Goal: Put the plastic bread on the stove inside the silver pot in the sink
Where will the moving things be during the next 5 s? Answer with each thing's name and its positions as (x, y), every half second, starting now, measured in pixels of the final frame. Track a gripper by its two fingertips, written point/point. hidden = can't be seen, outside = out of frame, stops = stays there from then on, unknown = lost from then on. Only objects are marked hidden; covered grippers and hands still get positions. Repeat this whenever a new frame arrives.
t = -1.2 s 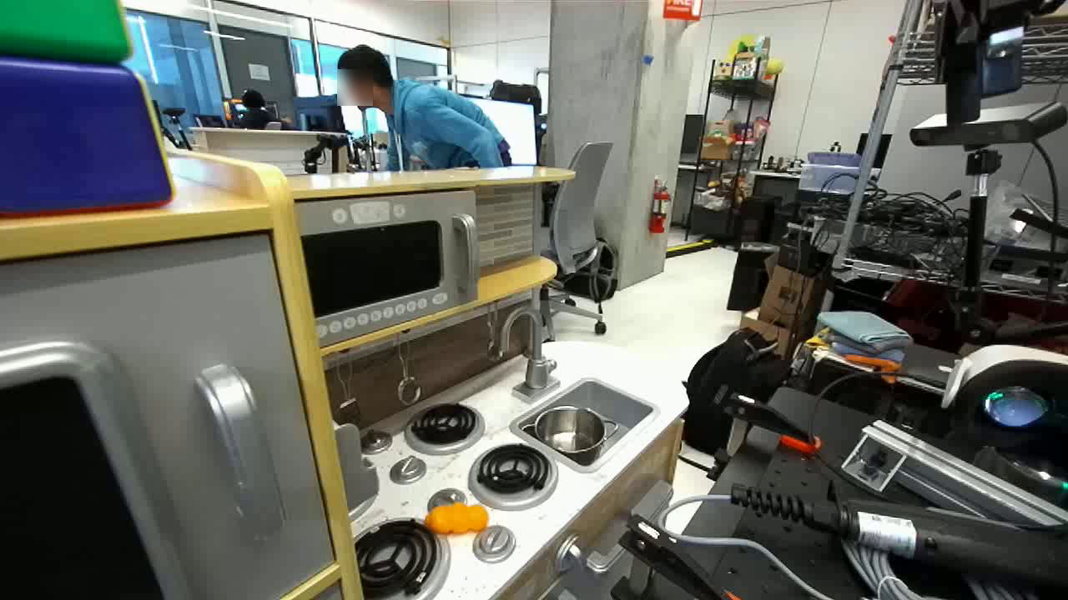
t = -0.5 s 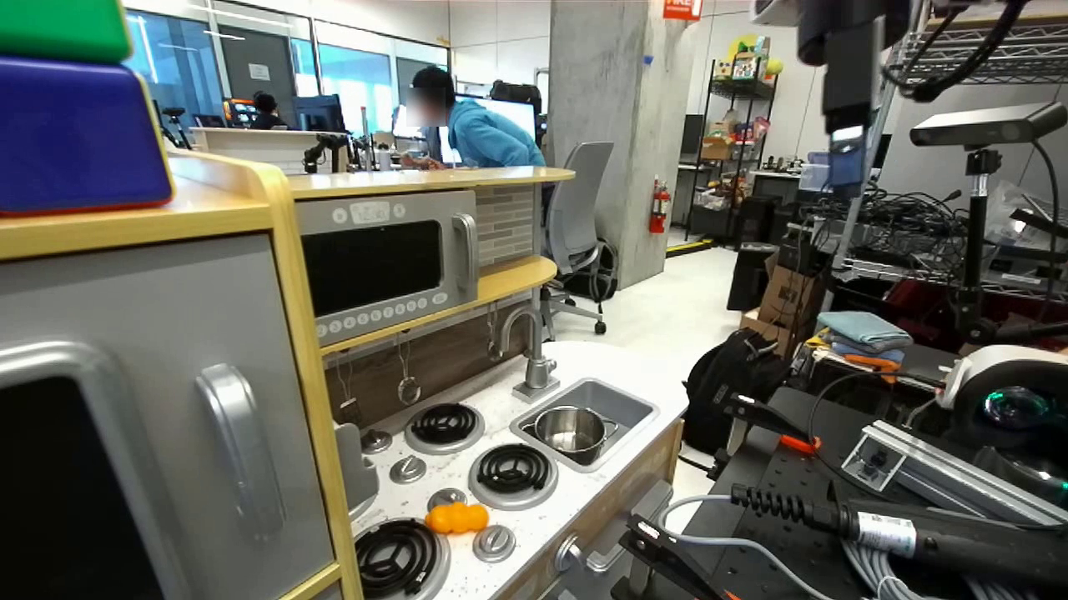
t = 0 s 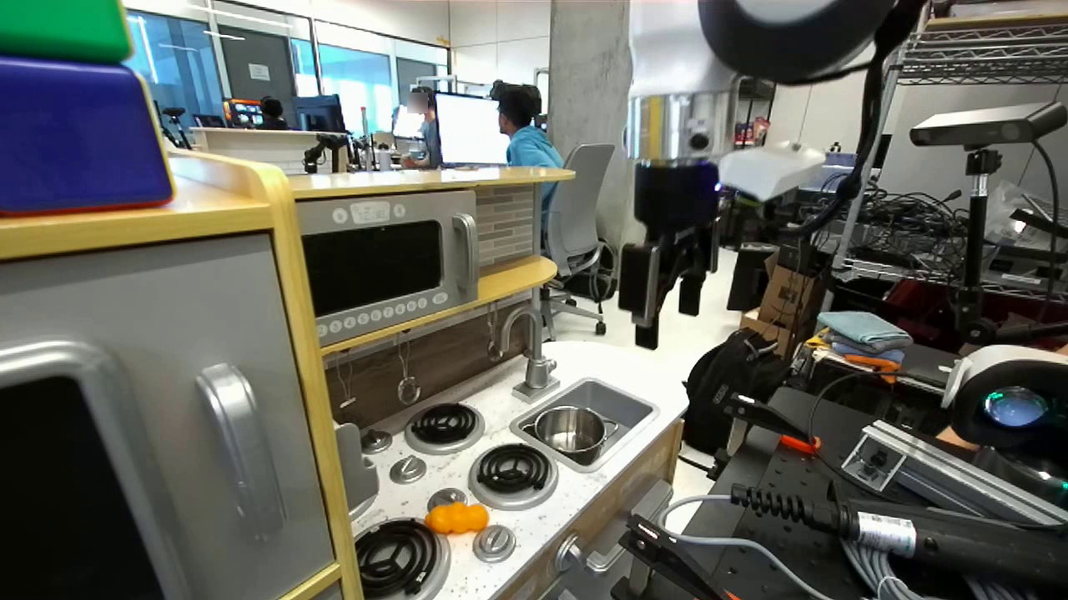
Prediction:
gripper: (687, 313)/(649, 344) (622, 398)/(571, 436) (612, 409)/(560, 447) (604, 390)/(575, 433) (572, 401)/(558, 444) (556, 412)/(546, 457) (542, 411)/(539, 463) (531, 424)/(527, 478) (522, 433)/(520, 486) (483, 461)/(478, 515) (458, 502)/(452, 547)

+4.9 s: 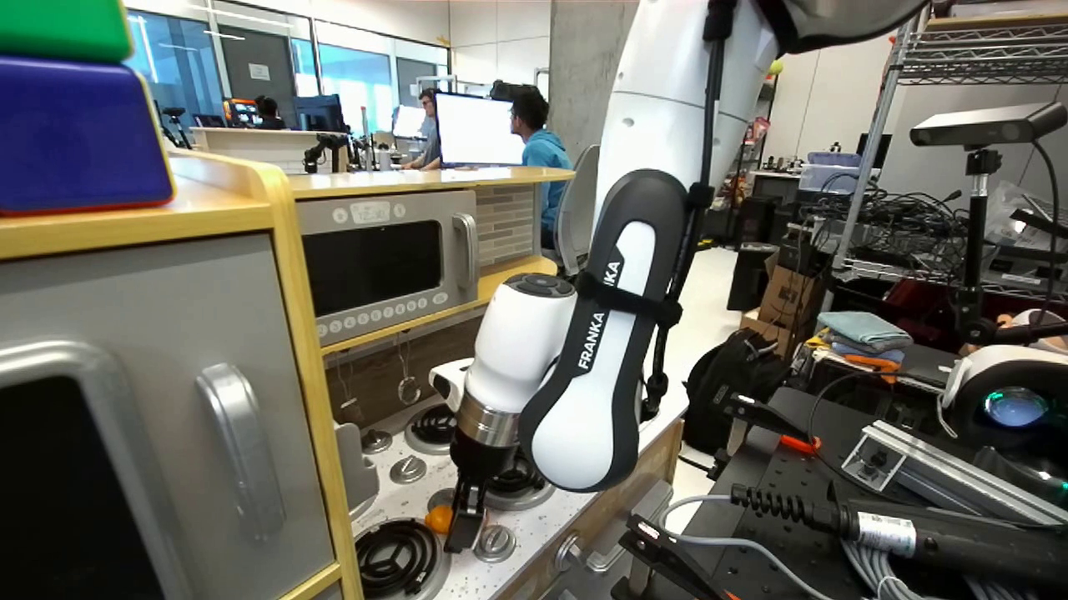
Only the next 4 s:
orange plastic bread: (457, 518) (469, 501) (505, 474) (578, 433) (584, 416) (574, 404) (574, 414) (572, 437) (569, 444)
gripper: (461, 497)/(455, 546) (451, 518)/(448, 535) (502, 443)/(499, 456) (582, 419)/(577, 428) (586, 433)/(578, 440) (568, 408)/(558, 413) (568, 409)/(559, 414) (577, 429)/(558, 438) (585, 413)/(551, 426)

